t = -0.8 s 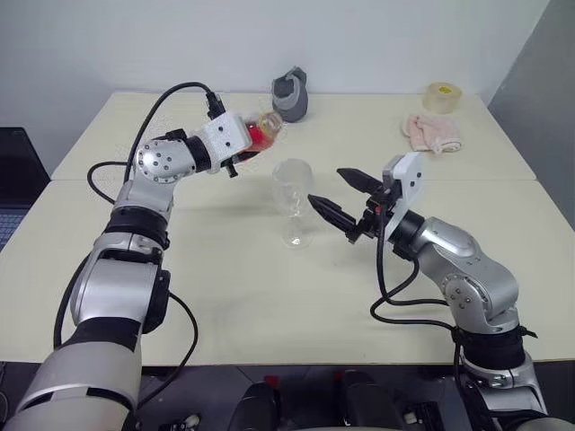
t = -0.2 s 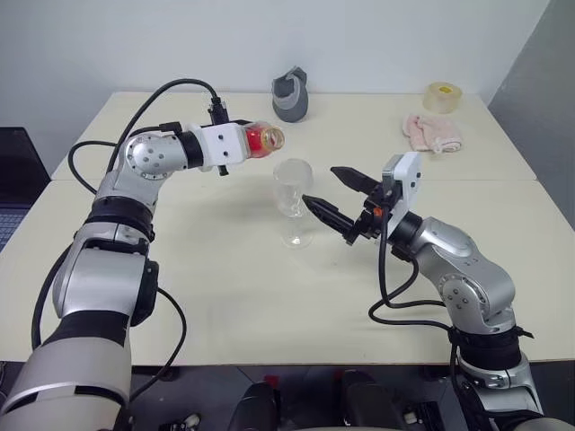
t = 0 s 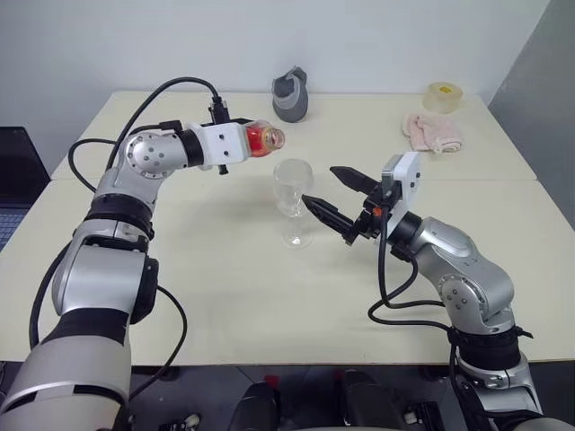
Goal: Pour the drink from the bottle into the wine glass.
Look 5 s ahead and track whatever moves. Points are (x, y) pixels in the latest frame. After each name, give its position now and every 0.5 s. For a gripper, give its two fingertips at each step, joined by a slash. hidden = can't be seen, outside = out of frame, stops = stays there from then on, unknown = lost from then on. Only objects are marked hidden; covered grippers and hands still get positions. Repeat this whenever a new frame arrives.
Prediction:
clear plastic bottle of red drink: (248, 140) (252, 140) (252, 134) (251, 133) (249, 133) (247, 131) (247, 124) (247, 118) (247, 118) (247, 118) (266, 125)
left gripper: (255, 121)/(248, 150) (269, 123)/(246, 148) (265, 115)/(244, 142) (263, 113)/(242, 141) (260, 113)/(239, 141) (258, 110)/(237, 138) (259, 102)/(237, 132) (258, 96)/(237, 127) (258, 96)/(237, 127) (258, 97)/(237, 127) (274, 102)/(259, 133)

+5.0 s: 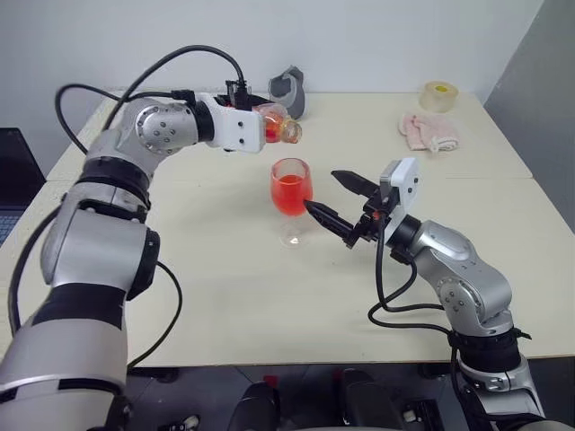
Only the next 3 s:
clear plastic bottle of red drink: (266, 125) (229, 141) (192, 157) (175, 178) (173, 196) stops
left gripper: (274, 102)/(259, 133) (226, 129)/(231, 144) (179, 155)/(203, 156) (158, 177)/(190, 173) (154, 193)/(190, 190) (148, 203)/(198, 201) (151, 225)/(198, 222)
right gripper: (331, 172)/(303, 200) (330, 189)/(306, 223) (329, 206)/(309, 247) (329, 212)/(309, 254) (329, 211)/(308, 252) (329, 213)/(309, 254) (342, 219)/(320, 256)

